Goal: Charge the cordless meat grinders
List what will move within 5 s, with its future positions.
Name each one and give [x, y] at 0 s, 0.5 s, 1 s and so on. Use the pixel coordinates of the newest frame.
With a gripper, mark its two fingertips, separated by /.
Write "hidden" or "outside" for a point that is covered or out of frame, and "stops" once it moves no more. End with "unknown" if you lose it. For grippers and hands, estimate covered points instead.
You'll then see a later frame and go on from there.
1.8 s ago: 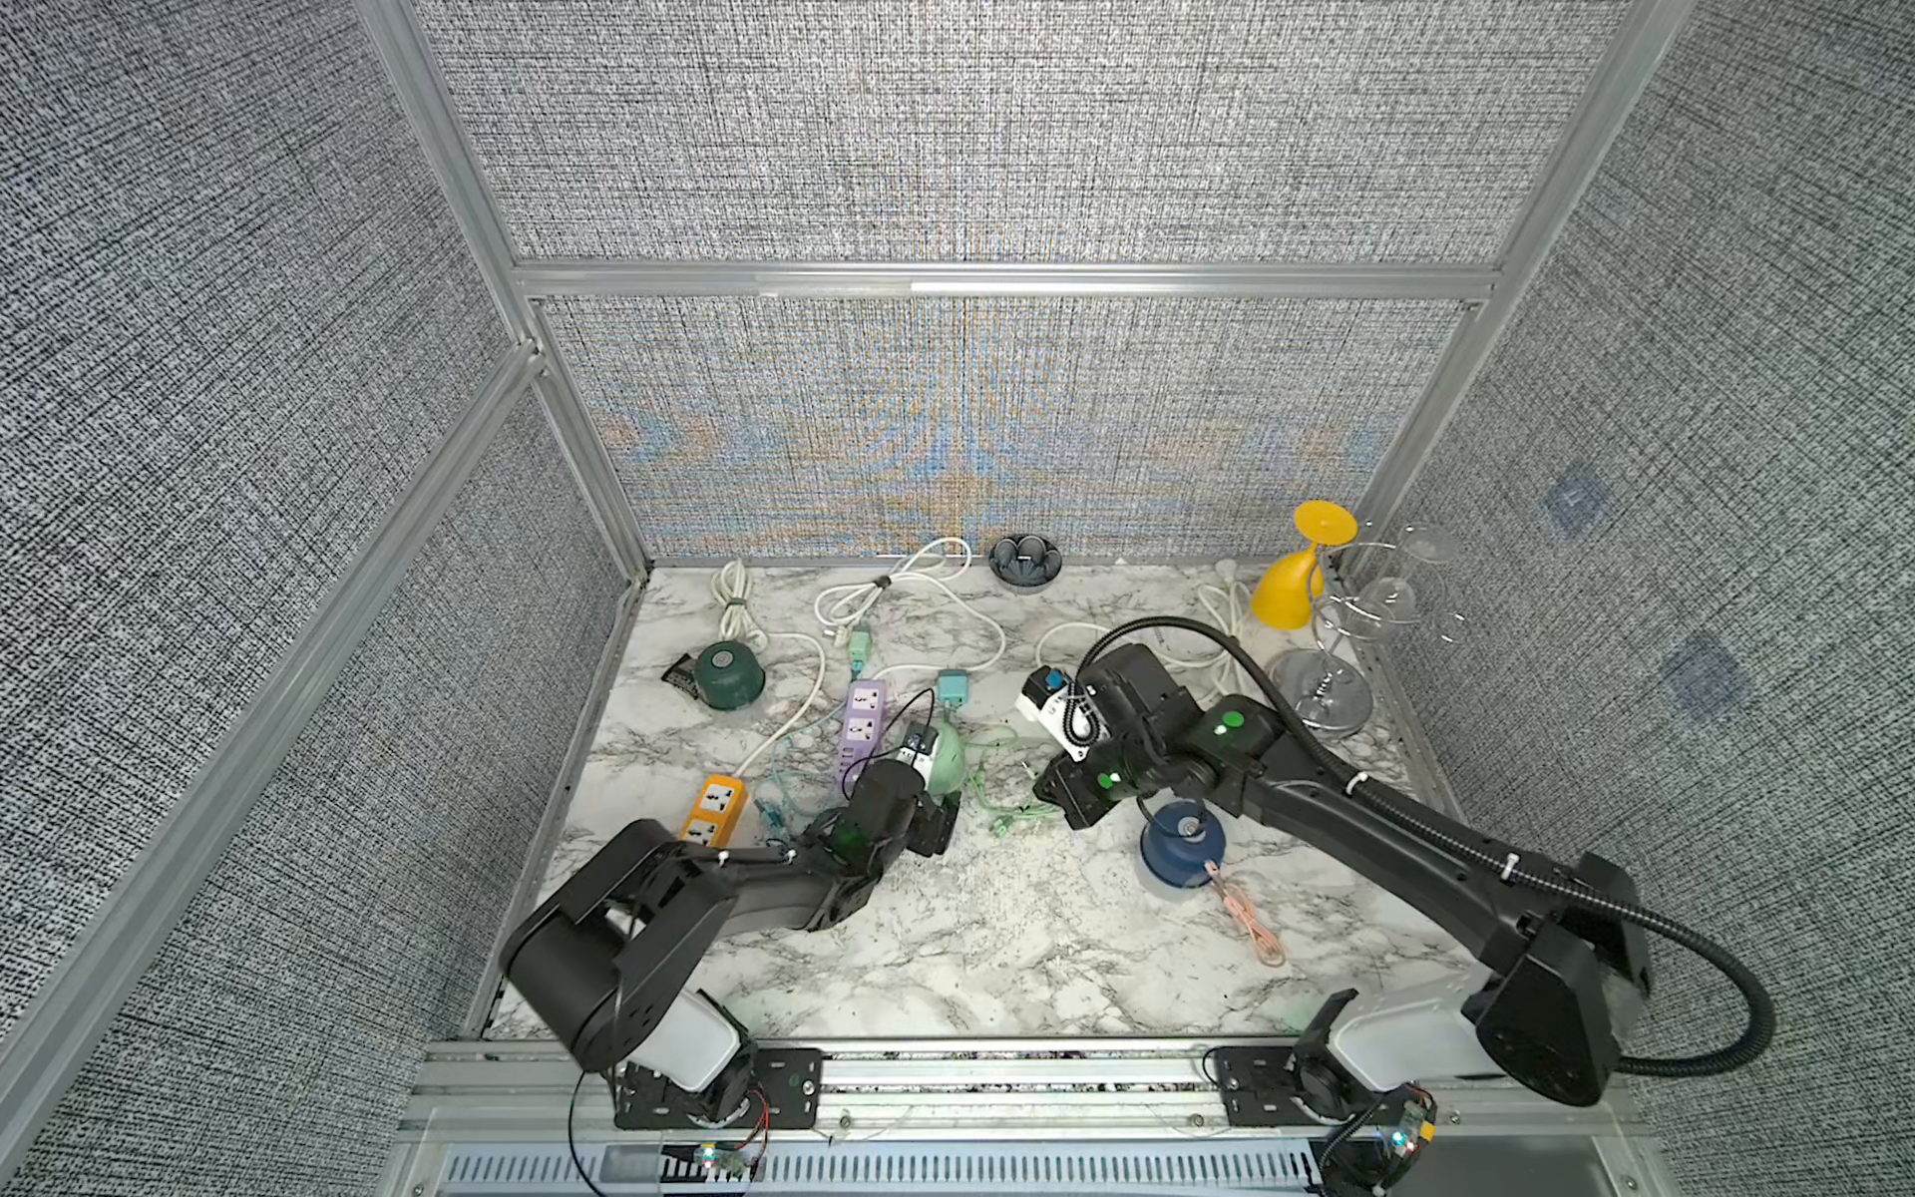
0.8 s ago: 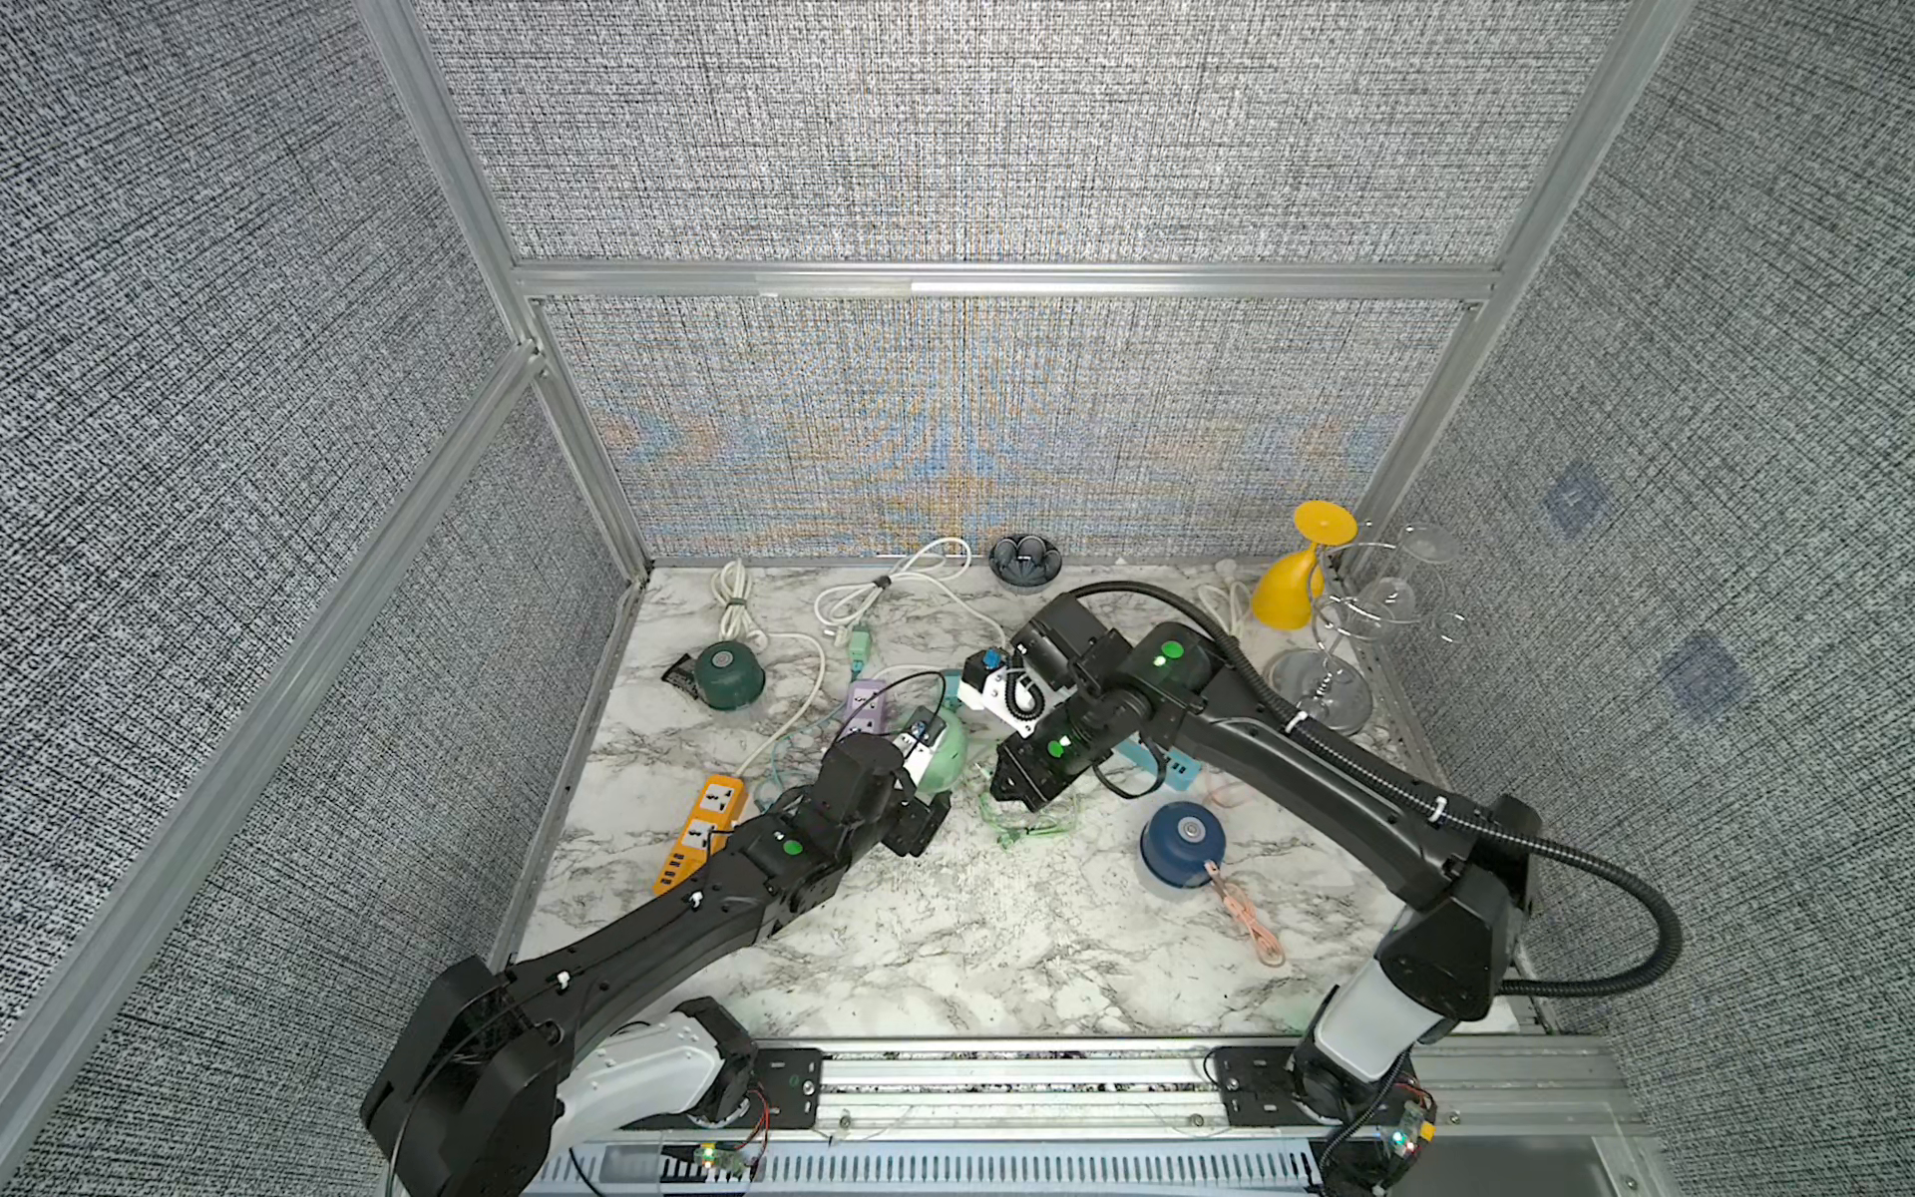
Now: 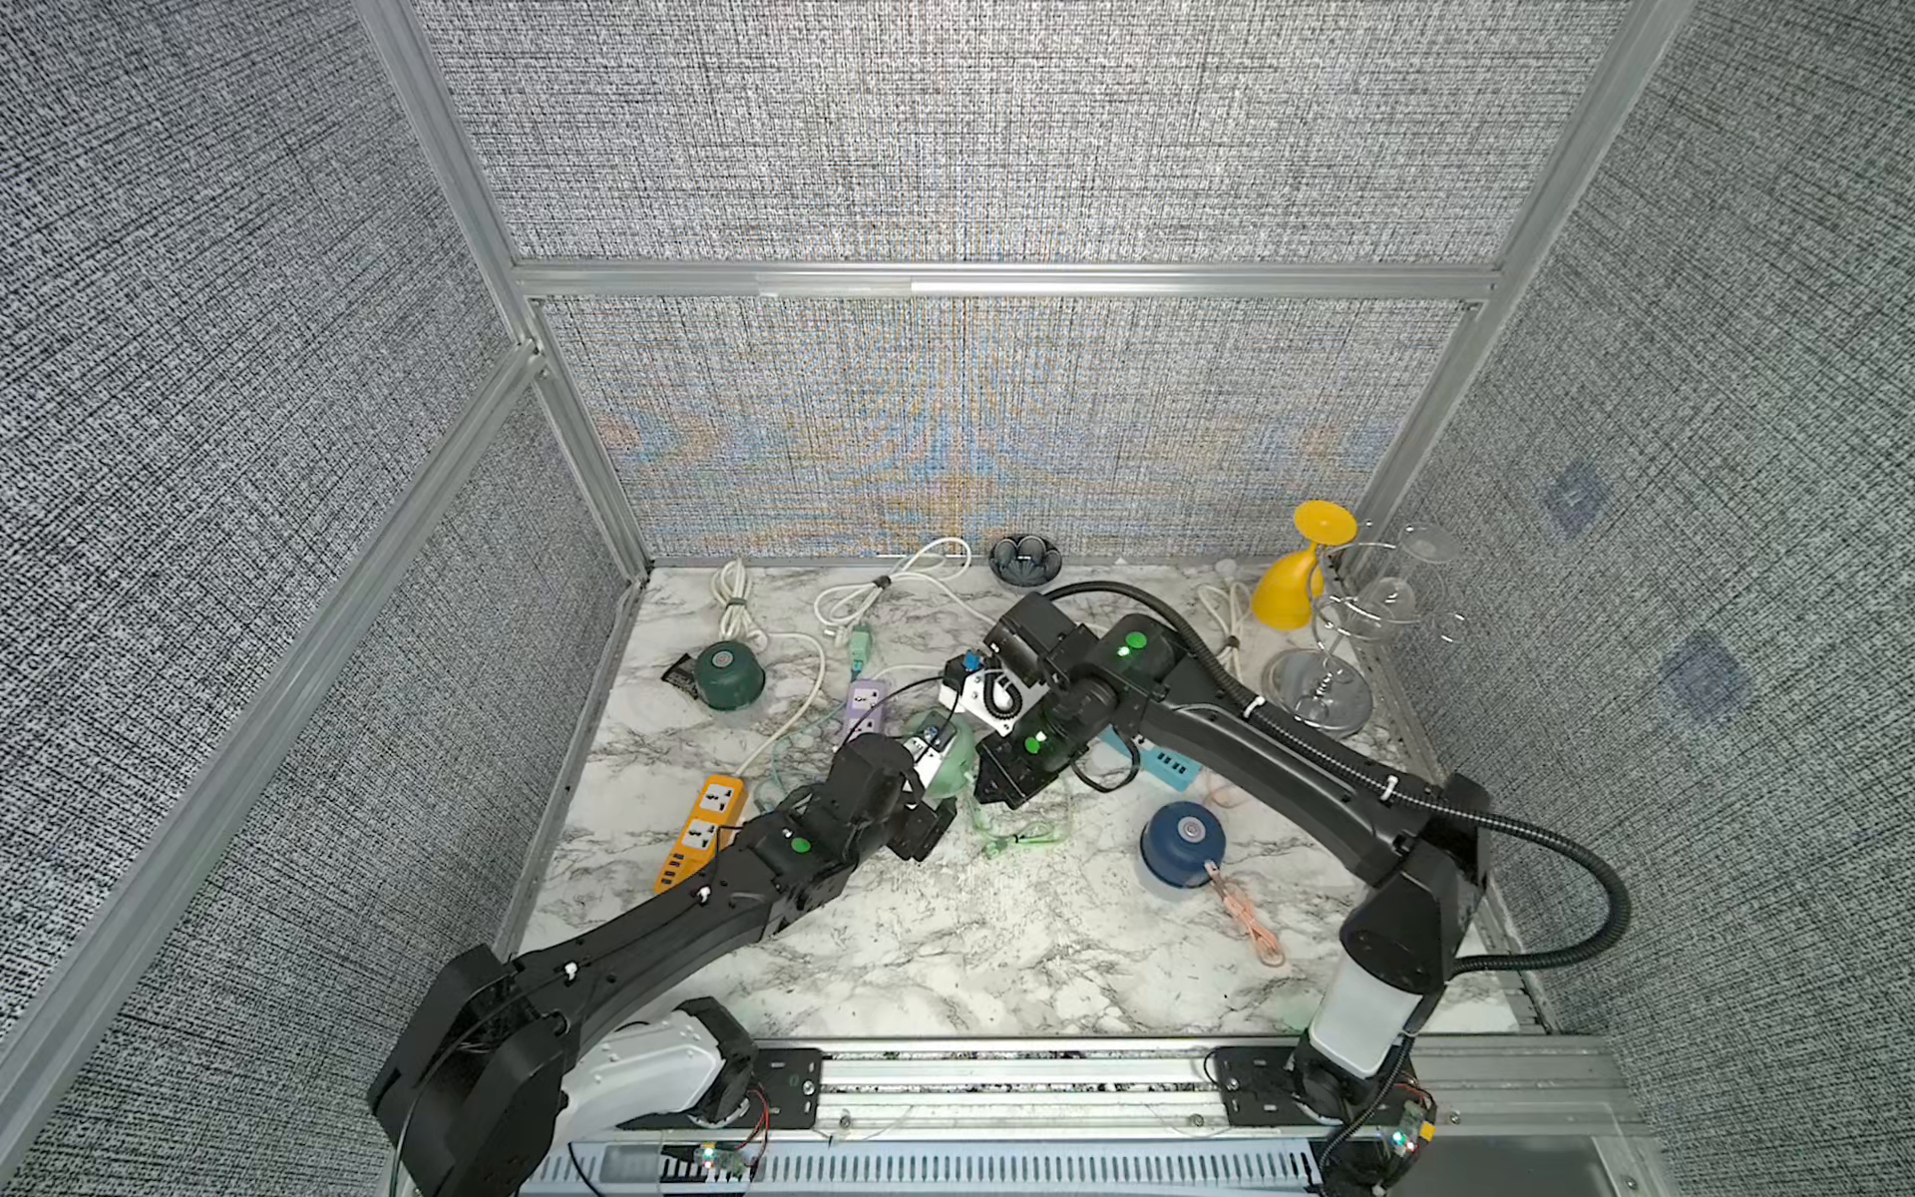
light green meat grinder: [948, 763] [954, 769] [957, 772] [956, 776] [955, 781] [948, 787] [919, 802] [922, 811] [937, 811] [937, 799] [941, 795]
robot's left gripper: [899, 757]/[949, 798] [903, 762]/[952, 805] [907, 762]/[955, 805] [910, 768]/[957, 813] [905, 771]/[952, 816] [901, 777]/[950, 818] [873, 827]/[929, 846] [883, 830]/[946, 843] [892, 834]/[966, 850] [891, 839]/[962, 862] [890, 819]/[959, 844]
robot's right gripper: [981, 796]/[983, 795] [996, 793]/[997, 792] [1006, 800]/[1007, 798] [1003, 802]/[1005, 801] [1000, 802]/[1002, 801] [1016, 773]/[1018, 772] [1039, 786]/[1041, 785] stops

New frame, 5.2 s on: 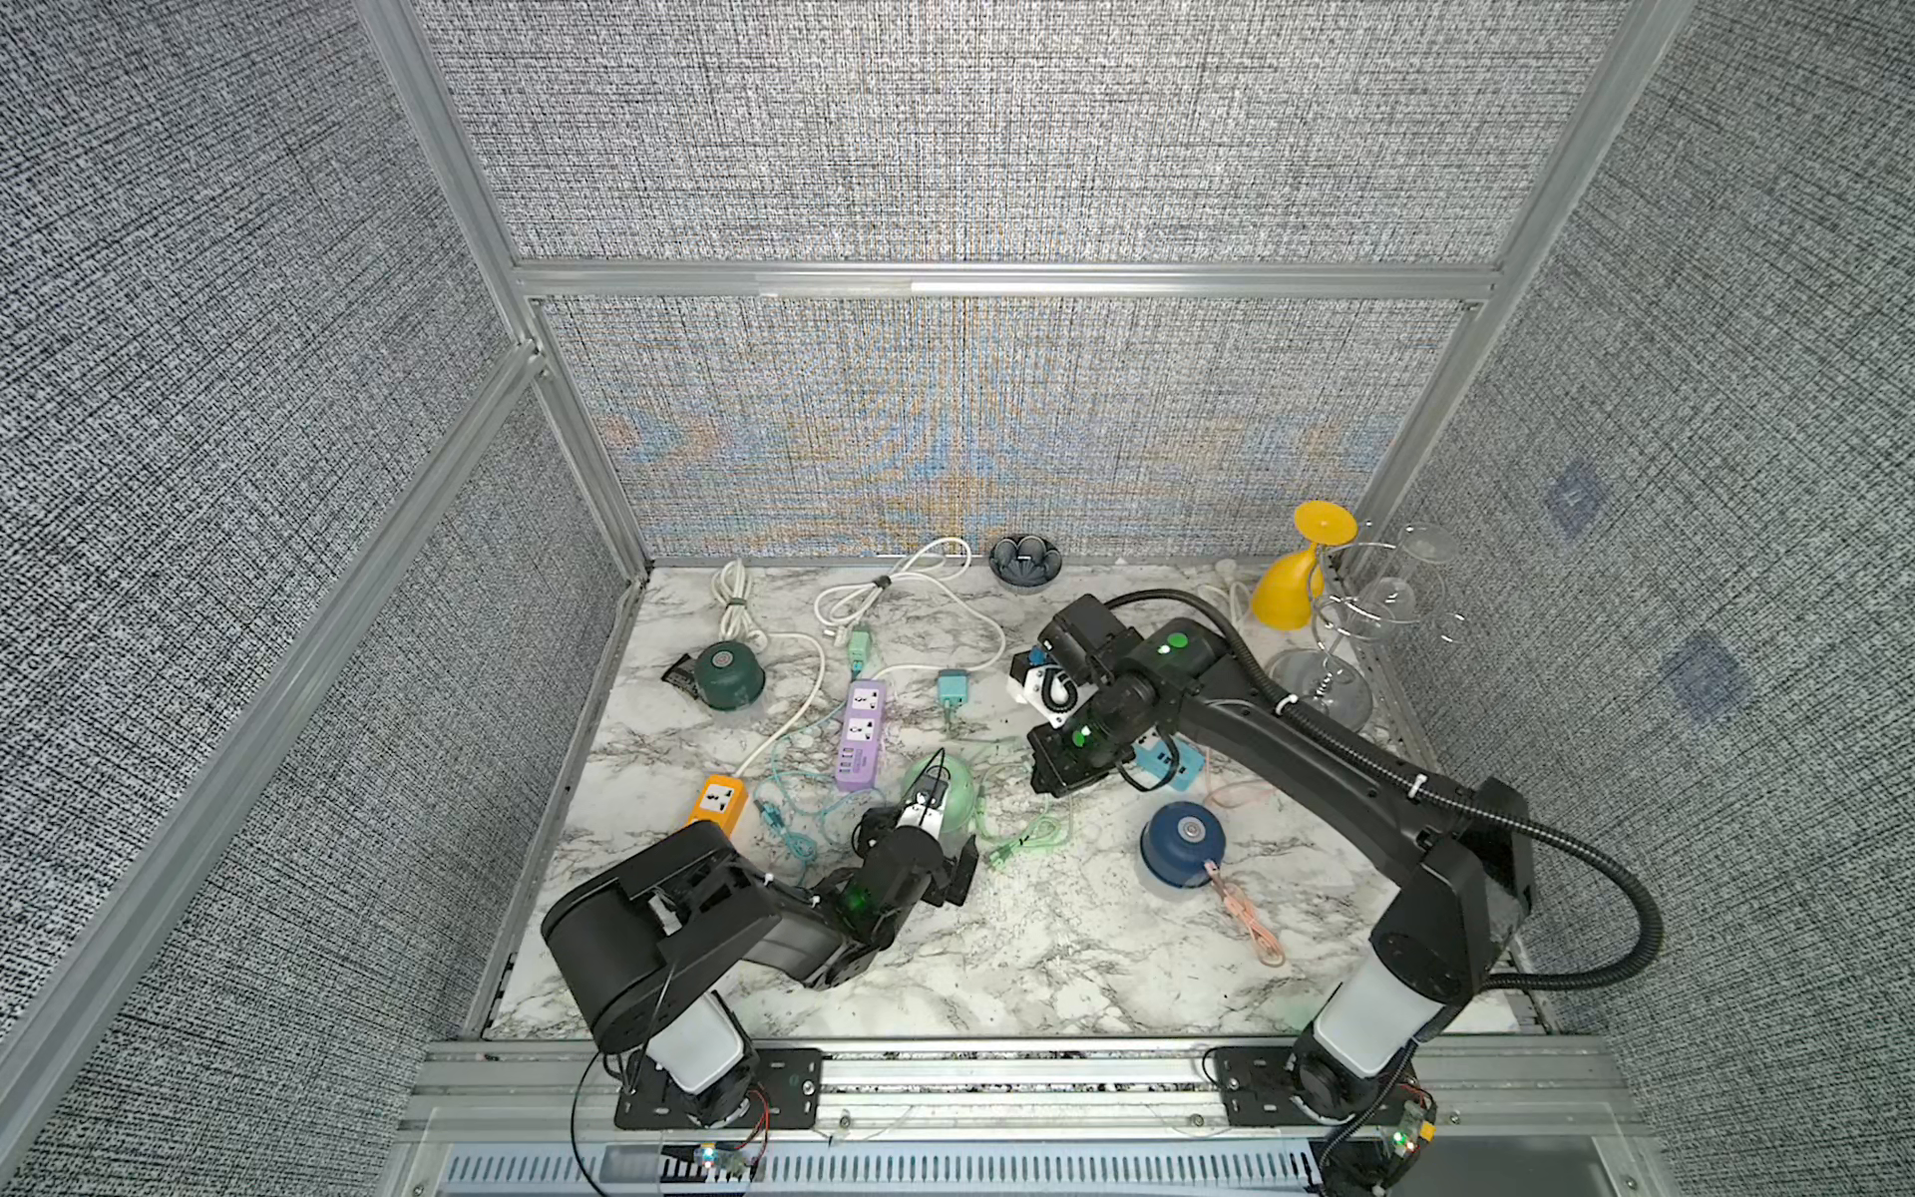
robot's left gripper: [902, 811]/[970, 839] [904, 796]/[972, 824] [906, 788]/[972, 812] [918, 779]/[976, 807] [916, 775]/[971, 815] [917, 770]/[969, 816] [918, 772]/[969, 819] [920, 776]/[970, 825] [929, 782]/[977, 831] stops
robot's right gripper: [1037, 786]/[1039, 786] [1036, 786]/[1038, 785] [1036, 786]/[1038, 786] [1031, 790]/[1033, 790] [1022, 808]/[1024, 807] [1010, 816]/[1012, 815] [1008, 817]/[1009, 816] [1013, 813]/[1014, 812] stops

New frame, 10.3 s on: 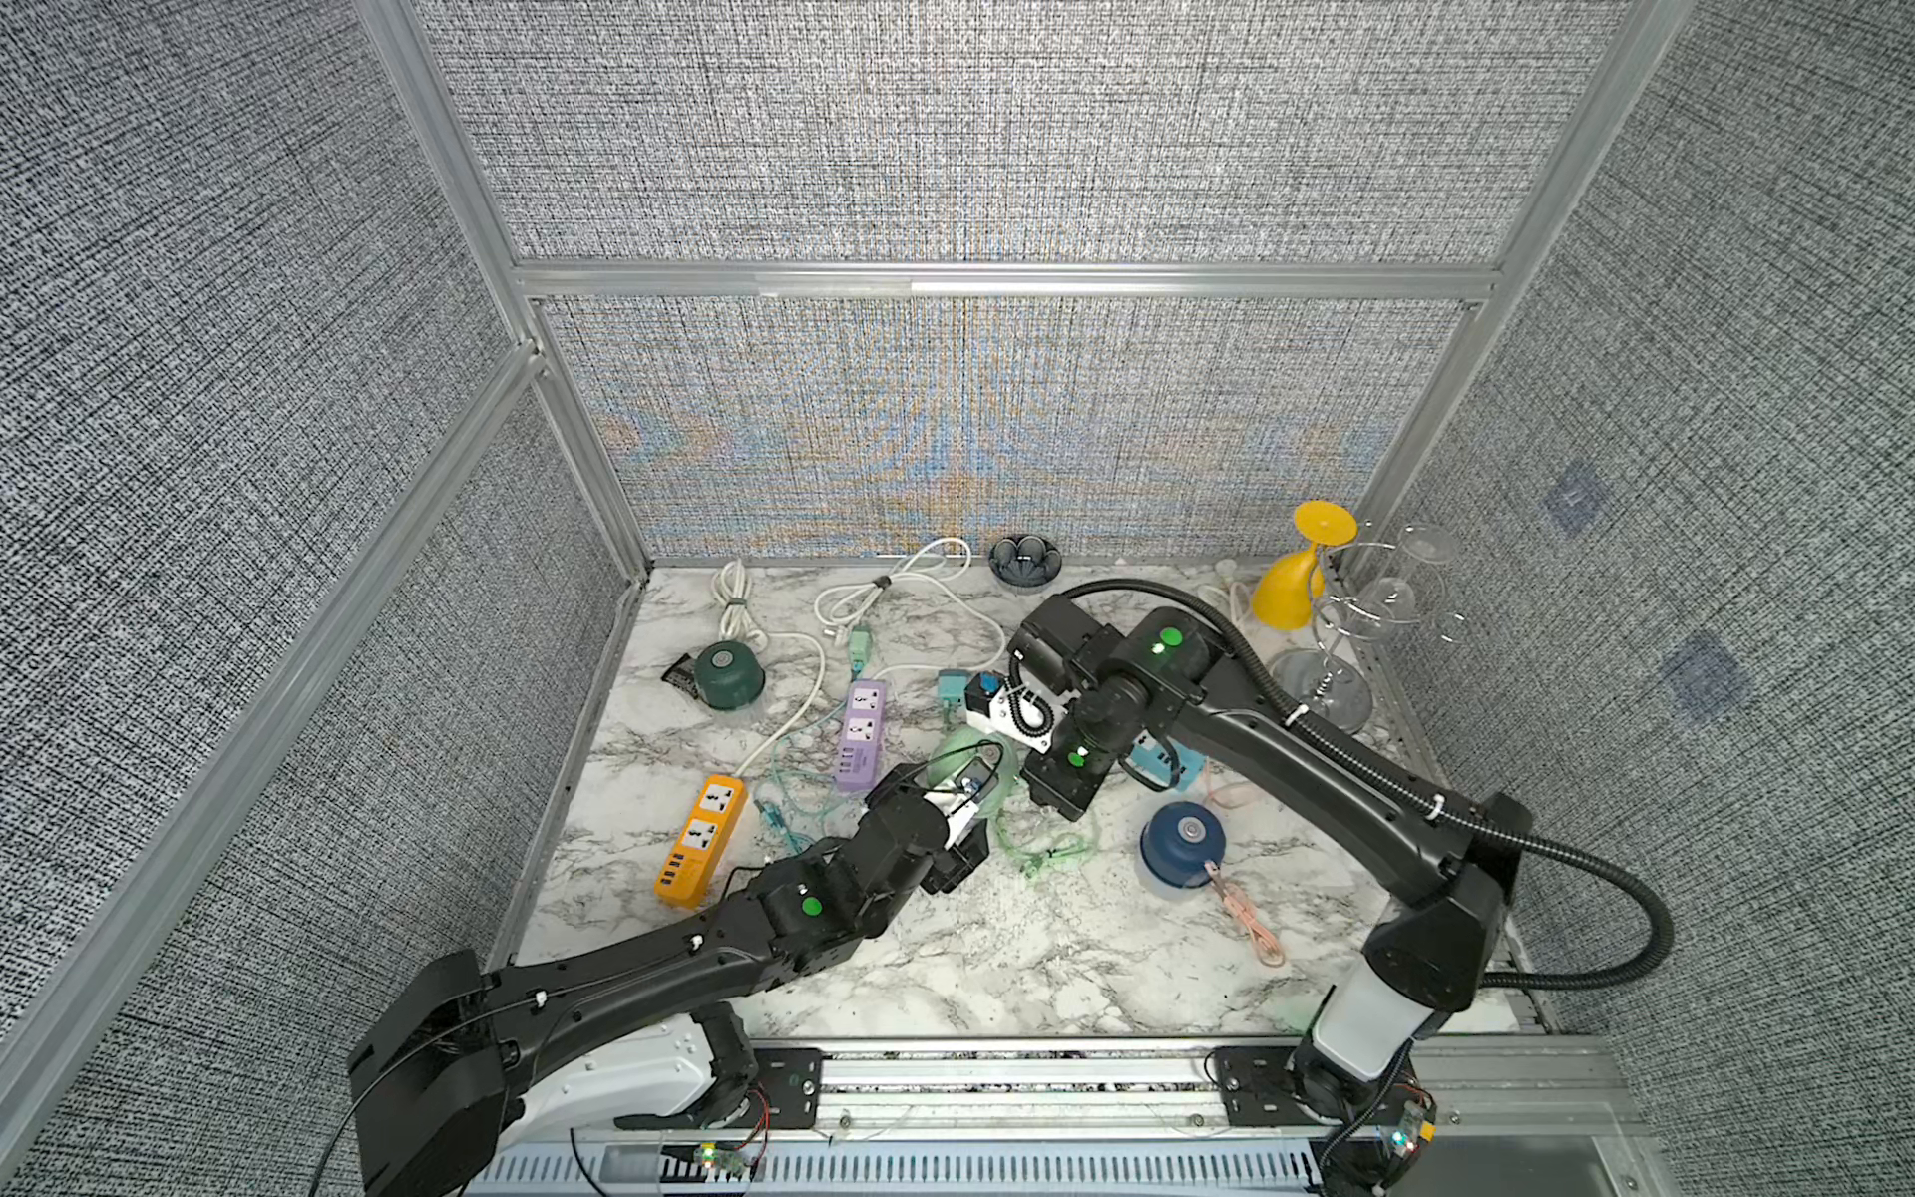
light green meat grinder: [978, 778] [983, 775] [987, 772] [992, 777] [1000, 815] [1002, 850] [990, 841] stops
robot's left gripper: [932, 770]/[983, 822] [946, 776]/[997, 828] [955, 776]/[1007, 827] [947, 779]/[999, 829] [950, 805]/[998, 858] [949, 848]/[990, 901] [946, 838]/[1002, 889] [931, 834]/[994, 885] [899, 832]/[974, 874] [835, 717]/[911, 712] [900, 675]/[965, 676]
robot's right gripper: [1035, 796]/[1036, 795] [1047, 798]/[1047, 797] [1056, 790]/[1057, 789] [1048, 787]/[1049, 786] [1034, 807]/[1039, 801] [998, 794]/[1018, 770] [1031, 763]/[1056, 744] [1022, 735]/[1059, 714] [995, 711]/[1034, 697] [971, 713]/[1009, 705] [1008, 686]/[1051, 684]

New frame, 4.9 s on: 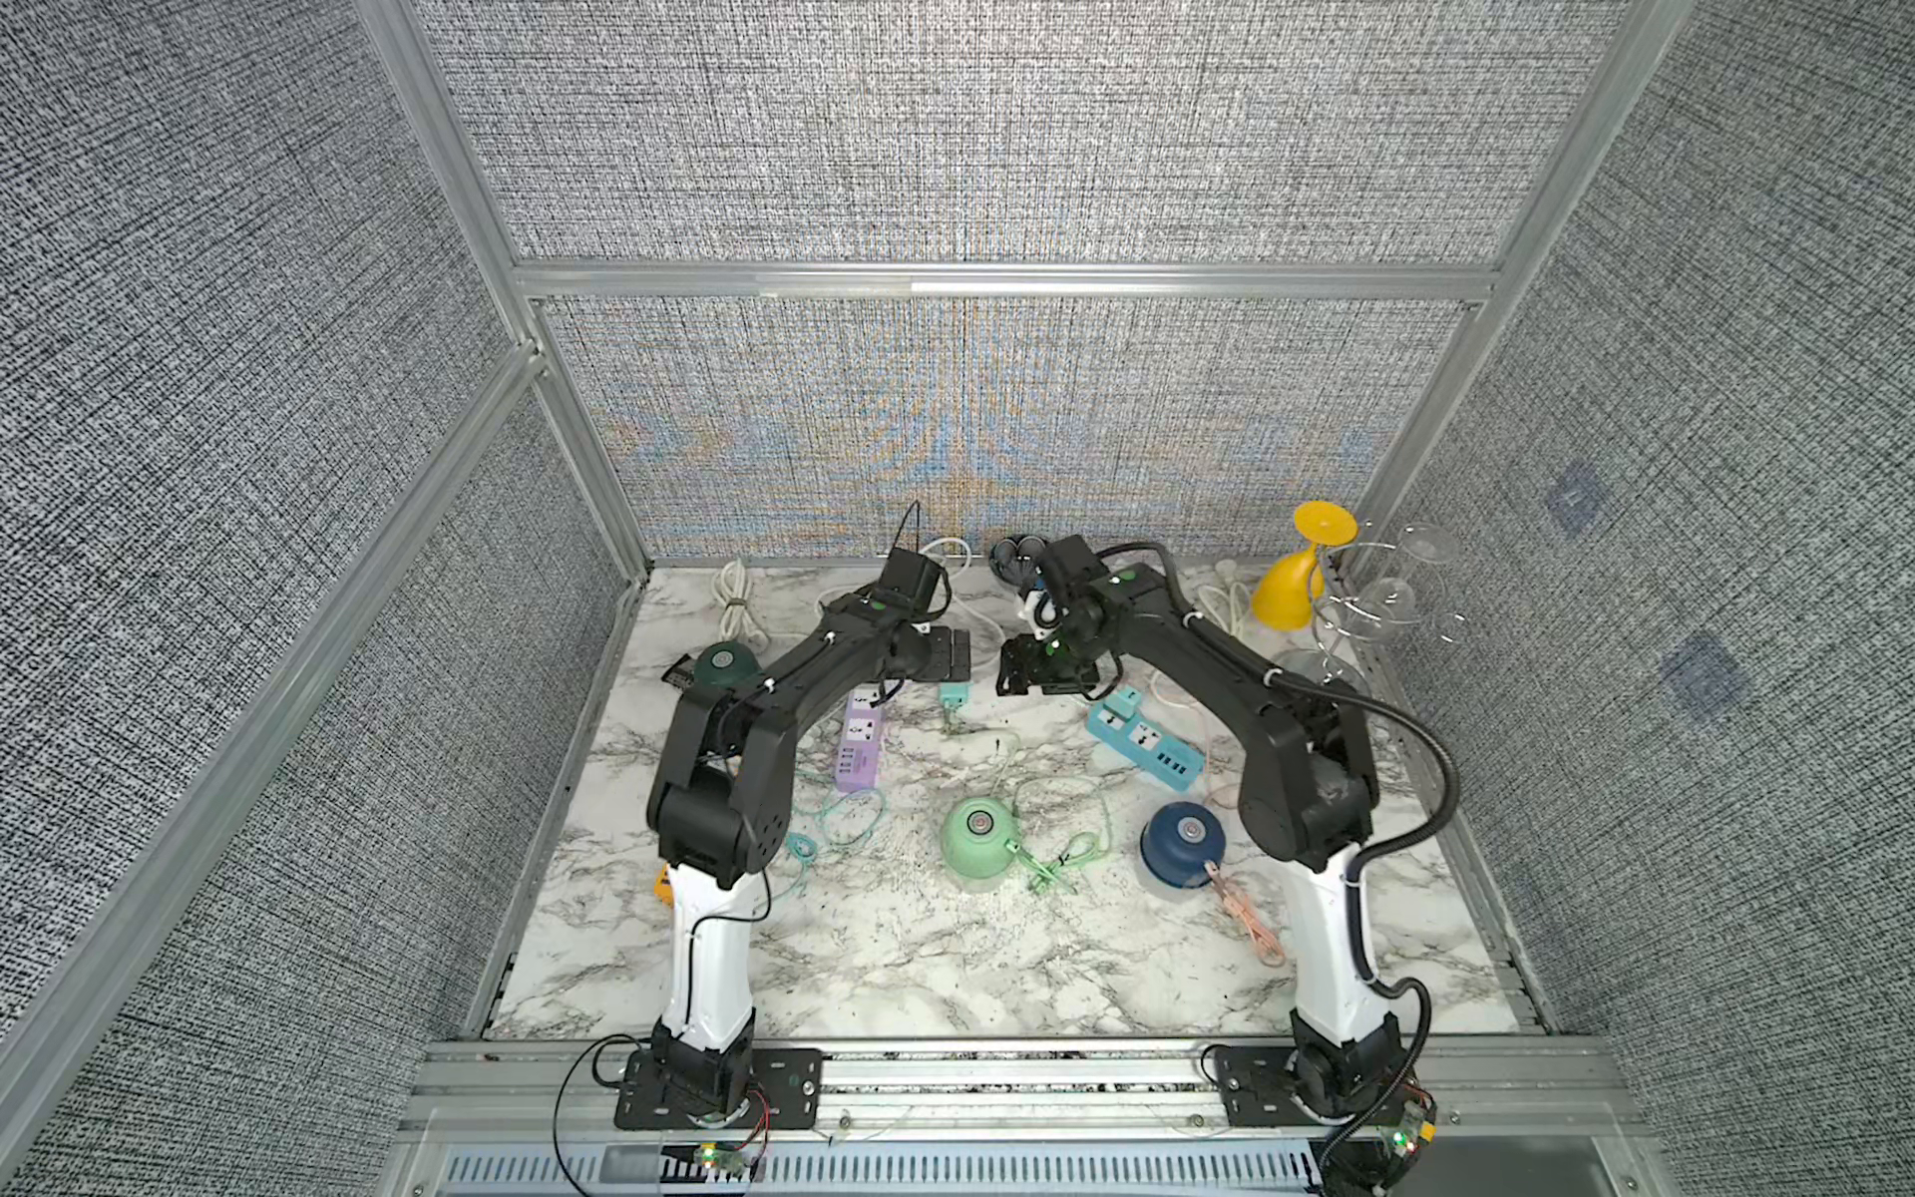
light green charging cable: [1059, 856] [1059, 856] [1059, 856] [1059, 856] [1057, 851] [1050, 831] [1050, 824] stops
teal charger plug: [952, 688] [952, 691] [952, 694] [952, 695] [948, 682] [930, 610] [914, 605] [898, 601] [889, 602] [889, 610] [910, 632]
robot's left gripper: [895, 664]/[961, 663] [923, 690]/[983, 696] [936, 686]/[982, 690] [940, 682]/[977, 684] [935, 678]/[962, 678] [916, 587]/[942, 573] [894, 606]/[907, 579] [887, 602]/[895, 573] [887, 609]/[893, 579] [881, 615]/[887, 586] [815, 651]/[833, 580]
robot's right gripper: [998, 691]/[1040, 690] [1018, 700]/[1061, 699] [1022, 701]/[1064, 699] [1024, 706]/[1066, 705] [1026, 703]/[1068, 701] [1000, 622]/[1043, 611] [939, 609]/[976, 592] [902, 613]/[932, 600] [883, 613]/[903, 605] [881, 617]/[894, 612] [897, 612]/[908, 608]

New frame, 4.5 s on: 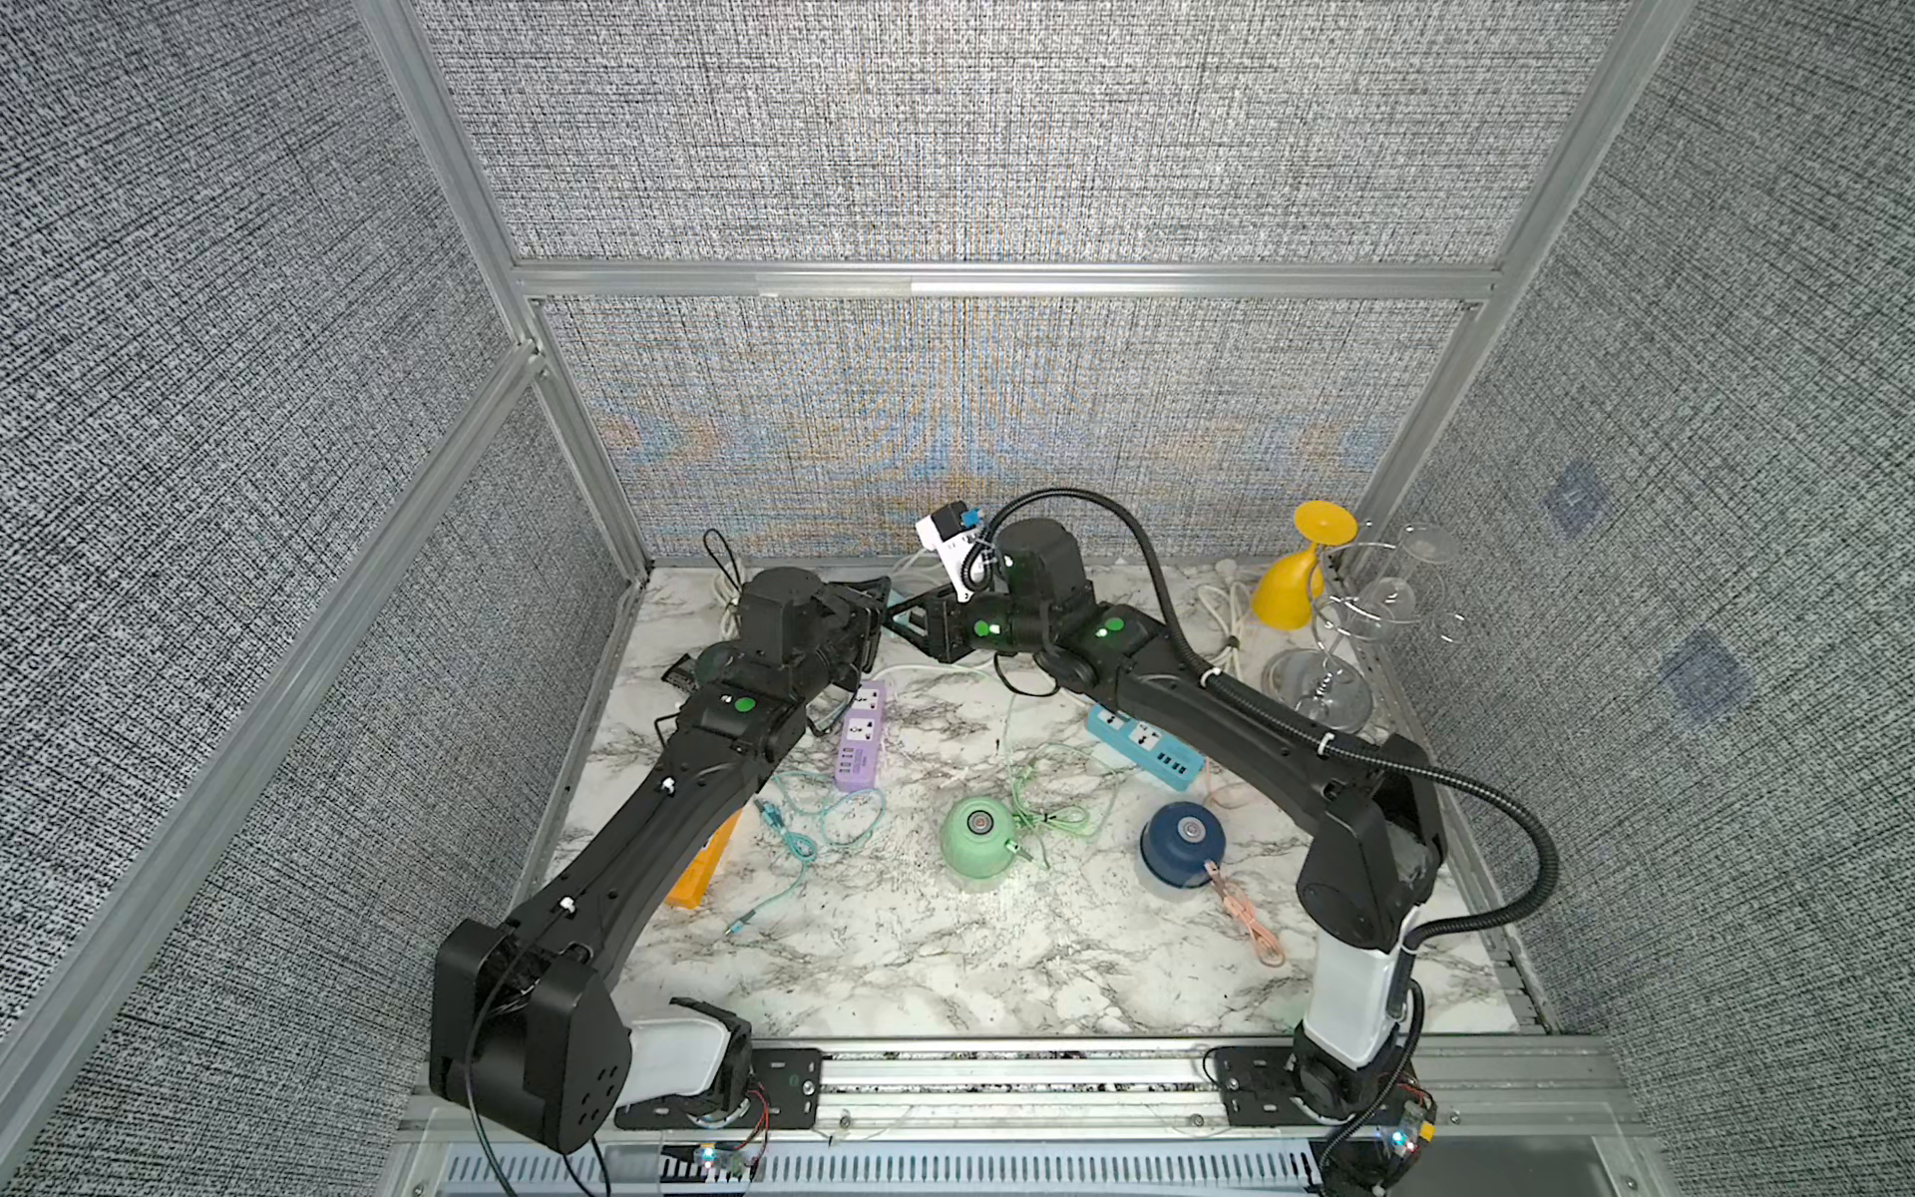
teal charger plug: [889, 610] [910, 632] [929, 670] [957, 696] [971, 685] [969, 701] [983, 702] [1005, 686] [999, 694] [994, 703] [979, 736]
purple power strip: [862, 733] [862, 733] [862, 733] [862, 733] [905, 733] [917, 733] [919, 733] [920, 738] [930, 760] stops
robot's left gripper: [881, 615]/[887, 586] [815, 651]/[833, 580] [807, 739]/[843, 711] [828, 750]/[871, 722] [896, 732]/[937, 709] [837, 741]/[885, 716] [853, 692]/[903, 673] [879, 679]/[923, 671] [912, 718]/[945, 712] [871, 705]/[937, 684] [855, 781]/[893, 766]
robot's right gripper: [881, 617]/[894, 612] [897, 612]/[908, 608] [931, 673]/[945, 669] [956, 707]/[970, 702] [972, 684]/[987, 682] [951, 694]/[965, 691] [980, 691]/[995, 688] [1004, 689]/[1019, 686] [998, 694]/[1013, 690] [991, 705]/[1006, 701] [957, 757]/[971, 750]

